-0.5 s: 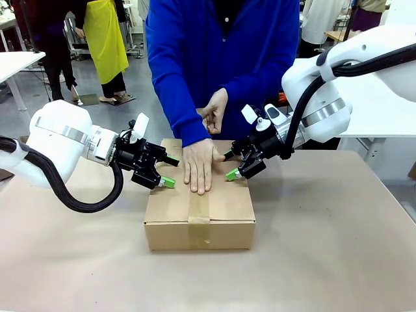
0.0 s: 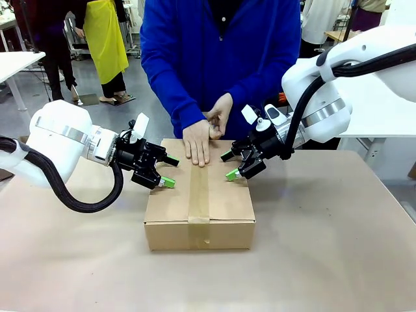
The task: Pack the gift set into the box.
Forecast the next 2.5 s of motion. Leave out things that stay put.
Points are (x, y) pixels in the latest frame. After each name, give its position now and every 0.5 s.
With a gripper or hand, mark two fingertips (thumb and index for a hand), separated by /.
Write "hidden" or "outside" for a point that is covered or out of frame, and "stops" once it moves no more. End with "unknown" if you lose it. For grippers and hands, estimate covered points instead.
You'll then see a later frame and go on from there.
brown packing tape roll: (210, 124) (231, 133) hidden hidden hidden hidden
hand on the left: (220, 135)/(207, 162) (217, 129)/(208, 143) outside outside outside outside
hand on the right: (206, 118)/(214, 131) (225, 127)/(234, 135) outside outside (244, 154)/(249, 164) (240, 155)/(245, 166)
robot's left gripper: (174, 185)/(178, 163) (174, 185)/(178, 163) (174, 185)/(178, 163) (165, 180)/(169, 158) (73, 158)/(80, 131) (95, 162)/(101, 133)
robot's right gripper: (223, 160)/(227, 177) (223, 160)/(227, 177) (222, 160)/(227, 177) (232, 149)/(236, 166) (306, 130)/(309, 149) (287, 127)/(290, 147)

